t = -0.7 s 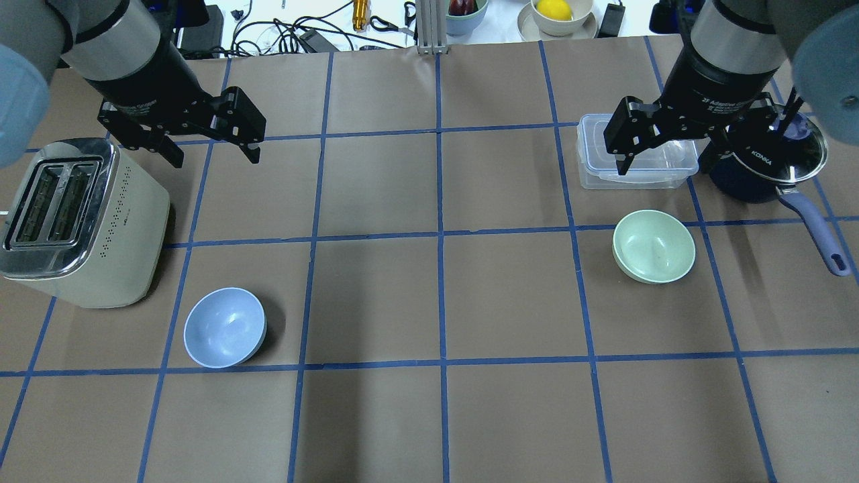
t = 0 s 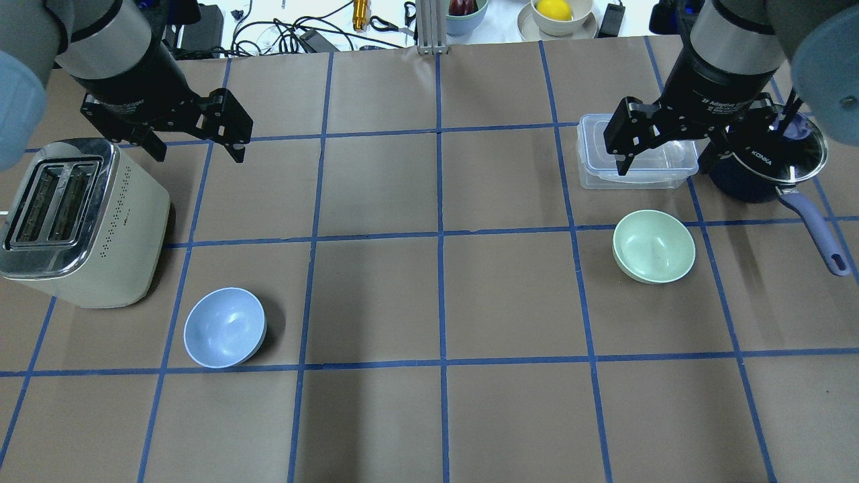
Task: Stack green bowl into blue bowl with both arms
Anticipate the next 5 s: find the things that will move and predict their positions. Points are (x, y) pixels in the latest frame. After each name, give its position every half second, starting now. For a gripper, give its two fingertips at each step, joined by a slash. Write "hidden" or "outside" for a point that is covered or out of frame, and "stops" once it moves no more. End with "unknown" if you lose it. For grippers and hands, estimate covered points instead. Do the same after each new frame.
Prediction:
blue bowl: (225, 327) (225, 327) (225, 327) (225, 327) (225, 327) (227, 327) (244, 293) (313, 245) (386, 216) (410, 220) (430, 224)
green bowl: (654, 247) (654, 247) (654, 247) (654, 247) (654, 247) (654, 247) (654, 247) (655, 247) (660, 247) (670, 236) (658, 217)
robot's left gripper: (166, 155)/(239, 156) (179, 186)/(249, 187) (213, 266)/(271, 263) (235, 313)/(287, 309) (243, 331)/(291, 328) (258, 329)/(280, 327) (273, 303)/(276, 302) (345, 230)/(348, 229) (438, 207)/(441, 207) (458, 219)/(460, 218) (457, 209)/(472, 206)
robot's right gripper: (622, 170)/(697, 169) (622, 170)/(697, 169) (623, 170)/(697, 169) (639, 170)/(711, 170) (694, 200)/(754, 200) (679, 229)/(731, 229) (664, 246)/(708, 246) (678, 259)/(686, 259) (694, 249)/(697, 249) (707, 234)/(710, 234) (698, 225)/(701, 225)

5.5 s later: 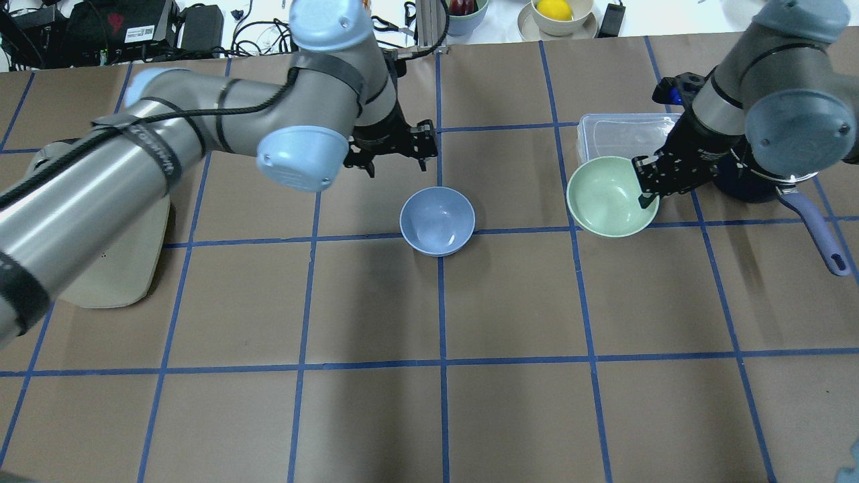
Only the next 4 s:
green bowl: (612, 196) (505, 180) (461, 180) (432, 183) (433, 199) (436, 217) stops
robot's left gripper: (374, 171)/(420, 166) (248, 156)/(304, 153) (194, 158)/(257, 156) (183, 166)/(247, 166) stops
robot's right gripper: (644, 205)/(647, 205) (540, 194)/(543, 195) (472, 195)/(475, 195) (464, 200)/(467, 201) (466, 214)/(469, 215) (459, 217)/(475, 222) (486, 160)/(537, 174) (592, 152)/(656, 155) (614, 141)/(687, 143)

